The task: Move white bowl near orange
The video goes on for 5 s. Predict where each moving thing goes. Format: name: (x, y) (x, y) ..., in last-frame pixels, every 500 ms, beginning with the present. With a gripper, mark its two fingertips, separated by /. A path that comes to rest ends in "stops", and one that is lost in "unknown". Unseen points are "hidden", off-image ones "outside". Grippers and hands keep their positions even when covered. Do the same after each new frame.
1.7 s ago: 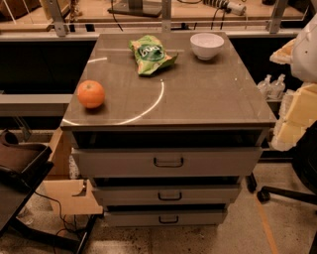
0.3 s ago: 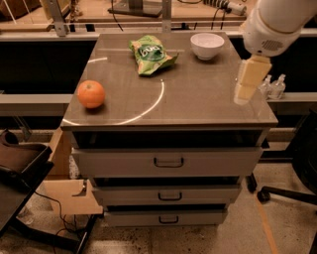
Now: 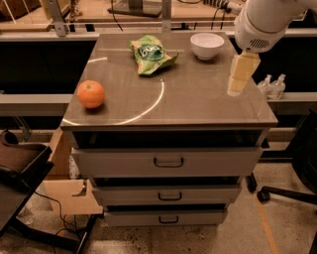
robot gripper with yellow fingers: (233, 93)/(235, 23) (227, 91)/(230, 23) (221, 87)/(223, 24) (215, 84)/(217, 26) (209, 80)/(210, 28) (209, 79)/(211, 28) (209, 79)/(212, 28) (208, 79)/(210, 28) (210, 77)/(211, 27) (211, 76)/(212, 25) (212, 72)/(214, 22)

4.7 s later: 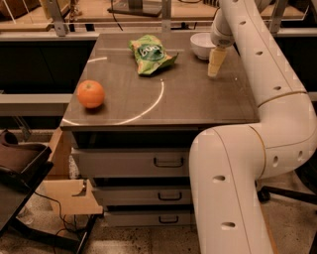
robot gripper with yellow fingers: (212, 75)/(212, 25) (212, 70)/(215, 21) (211, 65)/(218, 17) (211, 62)/(220, 15) (210, 62)/(219, 14) (208, 64)/(217, 14) (207, 66)/(215, 15) (206, 68)/(214, 16) (206, 67)/(213, 14) (207, 64)/(212, 9) (207, 63)/(210, 8)

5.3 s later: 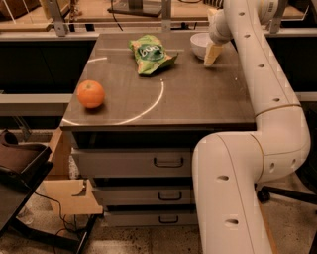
white bowl: (207, 46) (207, 46) (207, 45) (205, 43) (204, 39) (203, 33) (204, 33) (210, 32) (221, 21) (220, 14) (215, 6)
robot gripper with yellow fingers: (208, 65)/(210, 10) (208, 66)/(209, 11) (206, 61)/(207, 20) (203, 53)/(205, 31) (202, 52)/(205, 37) (201, 50)/(203, 37) (204, 51)/(206, 38) (211, 48)/(212, 35) (224, 38)/(225, 24) (223, 30)/(224, 14) (216, 18)/(218, 5)

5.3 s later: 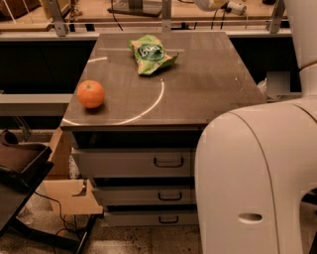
white bowl: (211, 0) (212, 0) (217, 0) (222, 6) (213, 38) (204, 65) (200, 66) (177, 74) (157, 82) (143, 88) (133, 95)
robot gripper with yellow fingers: (210, 8)/(212, 0) (213, 10)/(215, 0) (223, 10)/(224, 0) (230, 20)/(232, 3) (221, 56)/(222, 36) (211, 83)/(213, 65) (207, 84)/(209, 65) (187, 92)/(186, 75) (168, 100)/(165, 84) (155, 106)/(152, 90) (146, 114)/(141, 98)

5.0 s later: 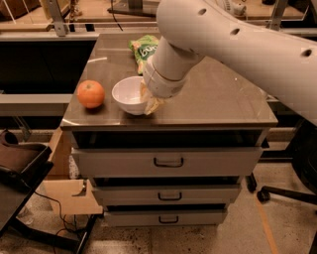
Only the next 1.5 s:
white bowl: (133, 95) (131, 97) (128, 98) (127, 99)
robot gripper with yellow fingers: (146, 114)/(141, 98) (143, 115)/(139, 100) (141, 117)/(137, 102) (140, 118)/(135, 103)

